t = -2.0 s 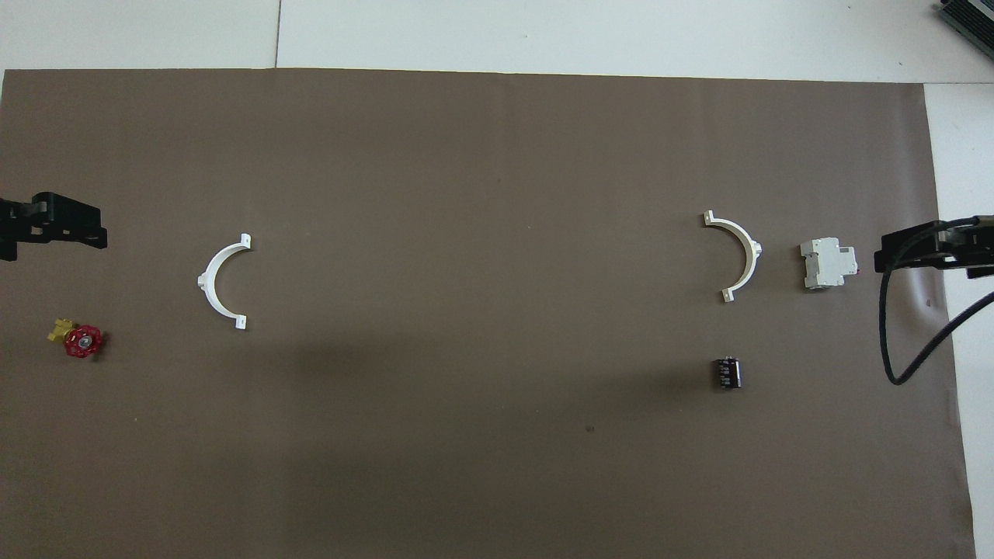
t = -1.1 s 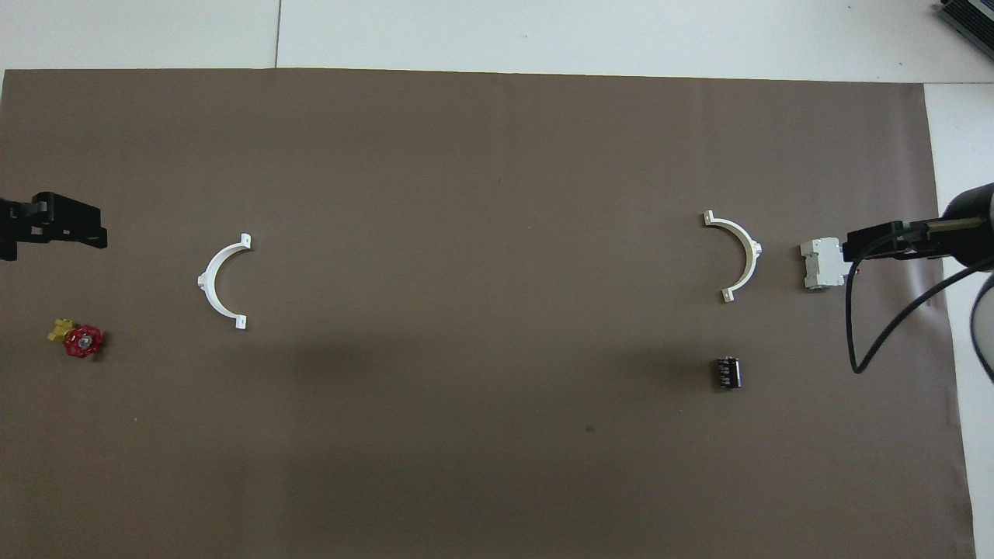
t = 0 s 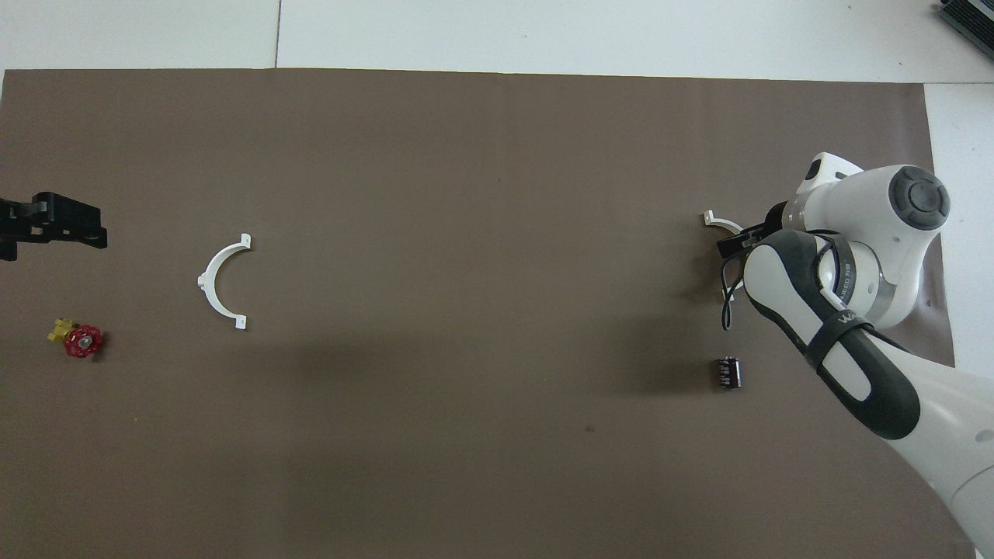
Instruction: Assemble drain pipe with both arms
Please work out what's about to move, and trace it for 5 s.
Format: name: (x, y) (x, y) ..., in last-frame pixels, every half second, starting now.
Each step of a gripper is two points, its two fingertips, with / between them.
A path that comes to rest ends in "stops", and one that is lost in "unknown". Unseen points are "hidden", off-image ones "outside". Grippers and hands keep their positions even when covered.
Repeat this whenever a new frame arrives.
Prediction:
white half-ring pipe clamp: (735, 256) (735, 256) (729, 255) (681, 245) (583, 269) (525, 288) (515, 291) stops
robot's left gripper: (91, 236)/(5, 248) (91, 236)/(5, 248) (91, 236)/(5, 248) (91, 236)/(5, 248) (91, 236)/(5, 248) (91, 236)/(5, 248) (91, 236)/(5, 248) (91, 236)/(5, 248) (91, 236)/(5, 248) (96, 241)/(10, 253) (146, 261)/(72, 272)
robot's right gripper: (770, 224)/(724, 243) (773, 233)/(733, 251) (755, 242)/(744, 247) (710, 233)/(698, 236) (593, 265)/(581, 267) (546, 278)/(534, 280) (537, 281)/(526, 284) (537, 283)/(517, 287) (615, 247)/(554, 249) (776, 243)/(708, 231) (862, 285)/(791, 275)

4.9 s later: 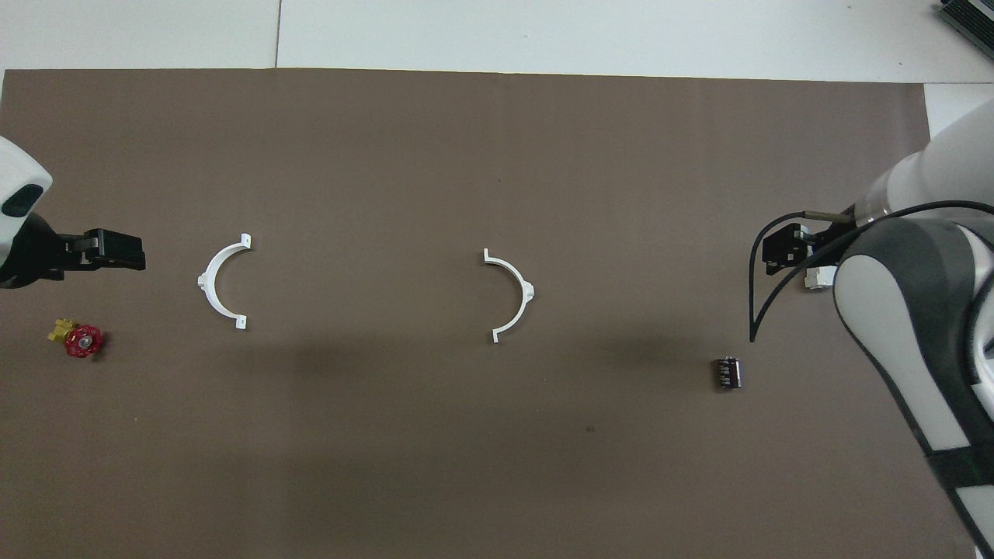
white half-ring pipe clamp: (224, 281) (224, 281) (224, 281) (224, 281) (224, 281) (224, 281) (224, 281) (231, 280) (272, 262) (351, 260) (468, 270)
robot's left gripper: (132, 257)/(55, 268) (173, 262)/(107, 272) (211, 284)/(153, 294) (226, 267)/(175, 290) (231, 265)/(182, 286) (232, 269)/(181, 283) (231, 272)/(179, 281) (220, 275)/(199, 279) (220, 268)/(208, 269) (338, 266)/(326, 270) (448, 283)/(437, 289)
robot's right gripper: (844, 278)/(773, 266) (907, 287)/(834, 279) (977, 285)/(891, 282) (981, 281)/(891, 282) (972, 274)/(886, 274) stops

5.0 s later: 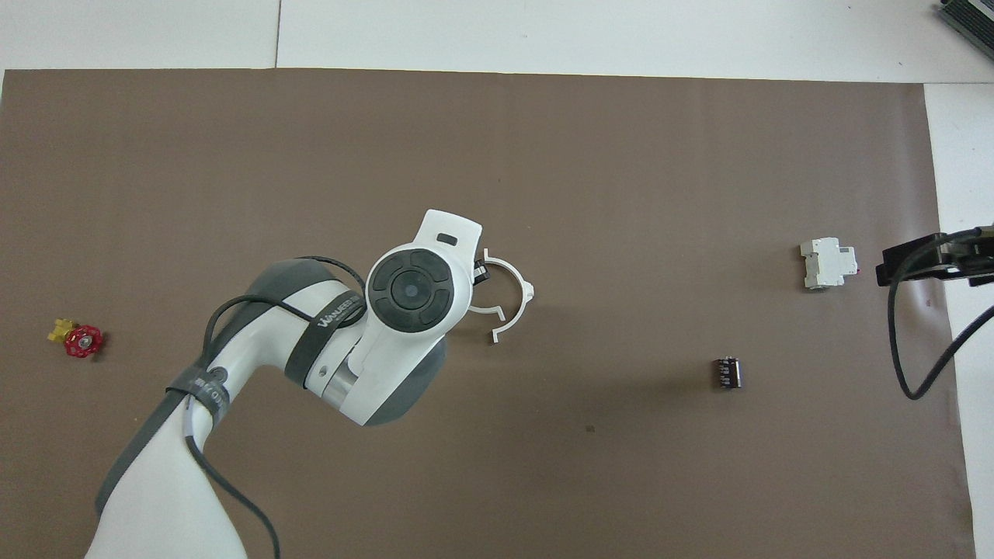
white half-ring pipe clamp: (474, 270) (452, 262) (456, 279) (464, 295) stops
robot's left gripper: (452, 282)/(441, 288) (430, 270)/(419, 275) (436, 277)/(424, 280) (456, 304)/(445, 307) (456, 301)/(445, 303) stops

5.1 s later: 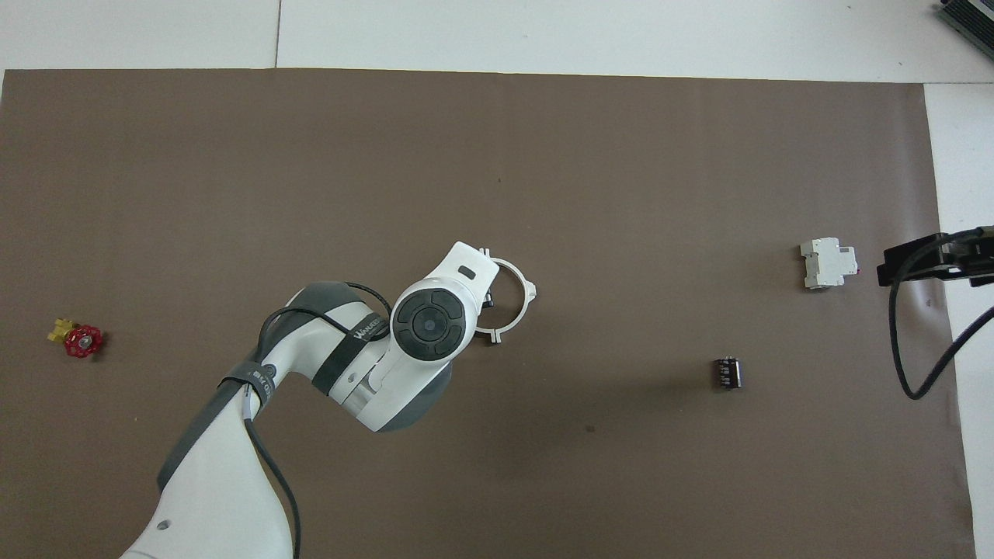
robot's left gripper: (456, 296)/(444, 299) (457, 297)/(446, 300) (461, 296)/(442, 301) (473, 294)/(424, 306) (415, 256)/(358, 275) (293, 248)/(226, 258) (201, 249)/(131, 253) (151, 260)/(82, 257) (140, 265)/(67, 261) (145, 281)/(67, 275) (140, 305)/(58, 298)

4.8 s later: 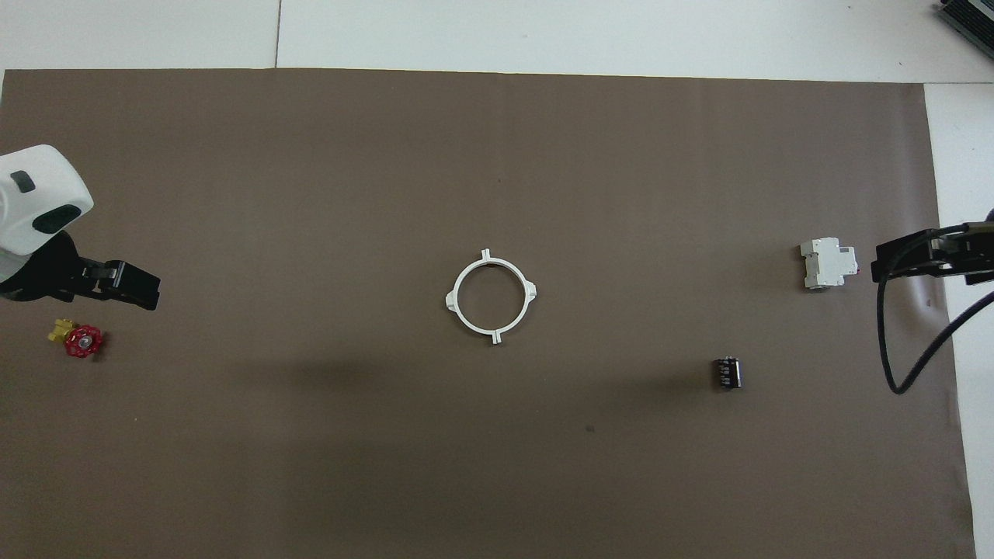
robot's left gripper: (145, 297)/(66, 291) (147, 309)/(62, 305) (150, 304)/(64, 304) (130, 302)/(41, 303) (133, 296)/(43, 297) (147, 267)/(62, 268) (140, 250)/(53, 251) (139, 234)/(52, 235) stops

